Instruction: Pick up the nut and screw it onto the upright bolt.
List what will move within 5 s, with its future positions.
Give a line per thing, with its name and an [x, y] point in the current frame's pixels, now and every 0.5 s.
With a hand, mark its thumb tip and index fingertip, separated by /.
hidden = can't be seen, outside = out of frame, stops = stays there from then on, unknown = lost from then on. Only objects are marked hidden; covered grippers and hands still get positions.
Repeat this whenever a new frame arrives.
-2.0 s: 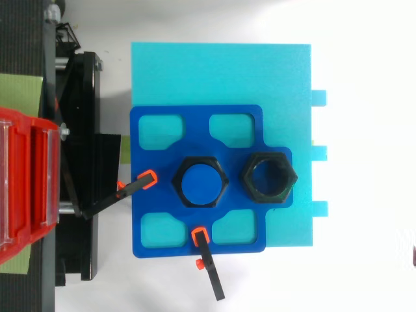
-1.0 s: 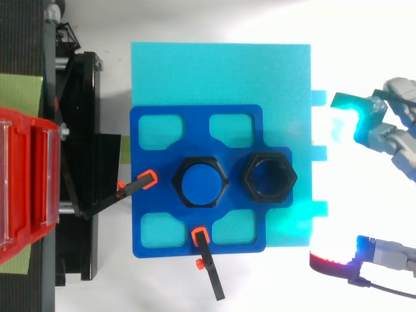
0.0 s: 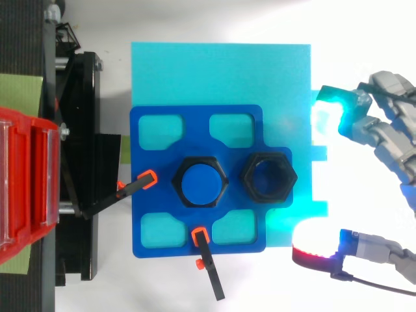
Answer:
five-fingered robot hand: [304, 231]/[322, 125] [281, 229]/[296, 129] [273, 231]/[285, 135] [274, 232]/[283, 139] [275, 233]/[282, 142] [276, 236]/[281, 146] [271, 239]/[276, 151] [267, 238]/[272, 153] [267, 237]/[271, 152] [267, 235]/[271, 151] [268, 232]/[272, 149]

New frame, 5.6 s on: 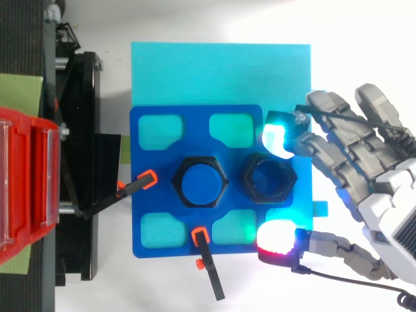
black hexagonal nut: [269, 177] [267, 182] [266, 187] [264, 192] [303, 162] [308, 141] [216, 171] [203, 183] [203, 189] [205, 189] [204, 186]
five-fingered robot hand: [269, 229]/[273, 148] [269, 229]/[272, 152] [268, 228]/[271, 156] [268, 228]/[270, 160] [307, 203]/[310, 125] [311, 188]/[317, 94] [225, 212]/[218, 131] [214, 222]/[202, 145] [216, 226]/[202, 153] [217, 226]/[203, 153] [216, 223]/[201, 150]

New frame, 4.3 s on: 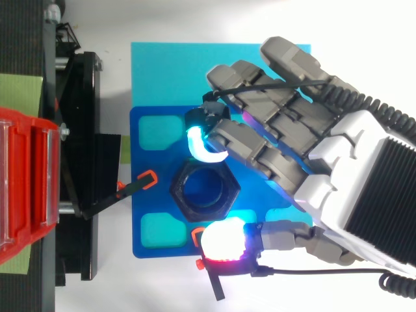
five-fingered robot hand: [217, 227]/[203, 155] [217, 224]/[202, 151] [215, 220]/[200, 147] [215, 222]/[201, 148] [217, 221]/[202, 149] [216, 220]/[201, 148] [214, 220]/[198, 148] [207, 223]/[186, 150] [200, 227]/[173, 152] [195, 234]/[157, 153] [198, 230]/[155, 143]

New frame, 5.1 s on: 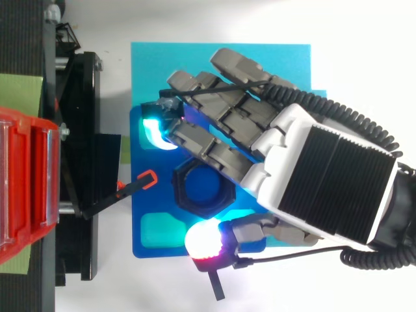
five-fingered robot hand: [199, 229]/[156, 141] [202, 232]/[157, 140] [196, 243]/[154, 143] [185, 267]/[154, 159] [183, 282]/[155, 174] [185, 275]/[158, 173] [188, 268]/[162, 172] [191, 257]/[169, 167] [193, 245]/[178, 162] [196, 233]/[186, 156] [211, 223]/[206, 143]

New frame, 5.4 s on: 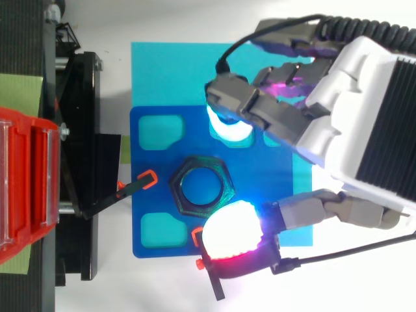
five-fingered robot hand: [225, 216]/[225, 131] [205, 252]/[156, 125] [203, 308]/[121, 179] [228, 311]/[139, 230] [226, 310]/[145, 225] [224, 309]/[151, 220] [222, 307]/[157, 214] [220, 291]/[159, 200] [226, 250]/[172, 169] [230, 226]/[203, 152] [226, 230]/[175, 152]

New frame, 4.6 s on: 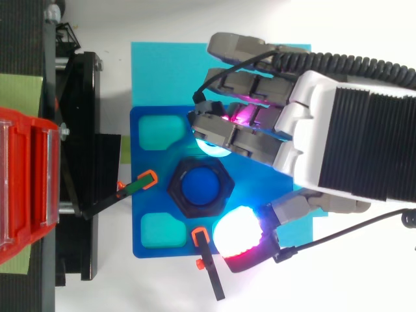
five-fingered robot hand: [230, 222]/[210, 150] [225, 233]/[166, 152] [218, 272]/[142, 201] [212, 311]/[117, 250] [211, 292]/[128, 229] [211, 273]/[140, 209] [212, 255]/[150, 190] [214, 239]/[157, 175] [217, 223]/[165, 160] [218, 206]/[154, 139] [215, 223]/[147, 154]

